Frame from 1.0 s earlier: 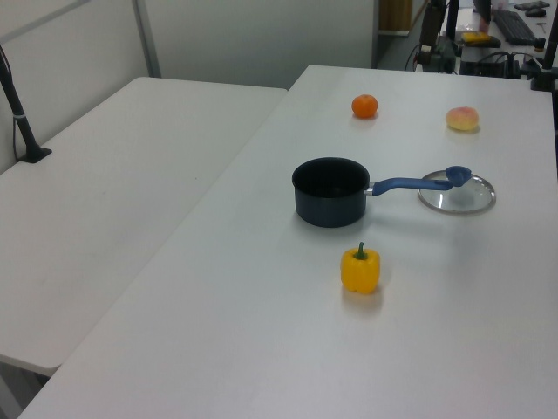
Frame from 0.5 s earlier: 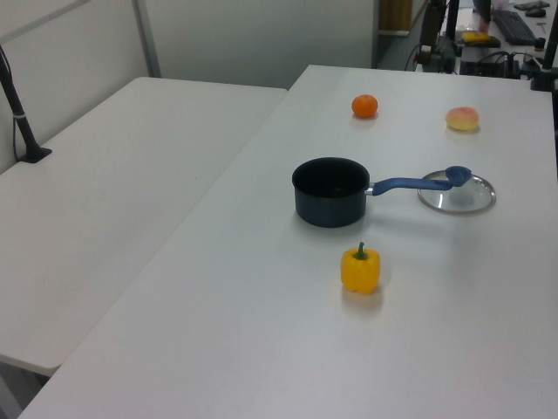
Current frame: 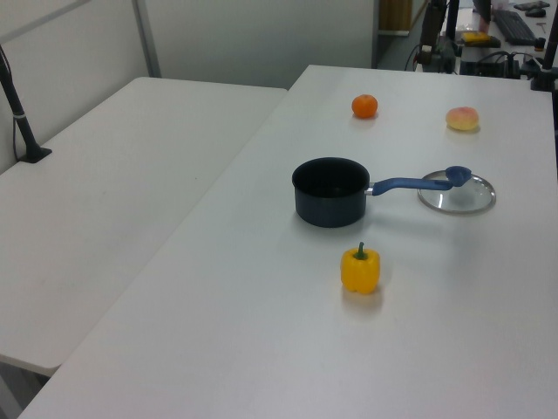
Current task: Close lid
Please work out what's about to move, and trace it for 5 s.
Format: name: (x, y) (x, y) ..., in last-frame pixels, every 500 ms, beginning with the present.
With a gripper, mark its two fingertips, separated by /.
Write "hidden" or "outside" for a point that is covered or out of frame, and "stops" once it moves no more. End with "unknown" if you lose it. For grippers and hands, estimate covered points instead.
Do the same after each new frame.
glass lid with blue knob: (457, 190) (457, 190) (457, 190) (457, 190) (457, 190) (457, 190) (457, 190) (457, 191) (459, 190) (457, 134) (430, 99)
gripper: (427, 58)/(422, 72) (452, 62)/(450, 76) (482, 92)/(484, 109) (488, 128)/(491, 147) (469, 142)/(469, 163) (459, 153)/(457, 173) (453, 166)/(452, 187) (454, 179)/(454, 194) (456, 178)/(456, 193) (455, 127)/(454, 140) (433, 79)/(427, 90)

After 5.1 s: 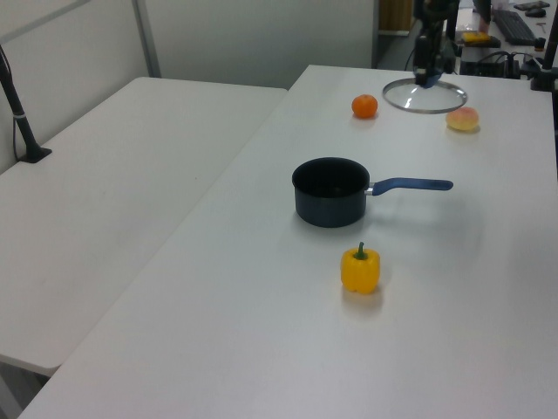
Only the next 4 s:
glass lid with blue knob: (425, 93) (376, 130) (343, 155) (334, 167) (333, 171) (330, 172) stops
gripper: (423, 83)/(415, 94) (376, 120)/(365, 132) (344, 146)/(331, 158) (339, 153)/(325, 165) (338, 159)/(325, 172) (331, 163)/(318, 175) (332, 163)/(318, 176) (346, 122)/(326, 137) (439, 53)/(419, 66)

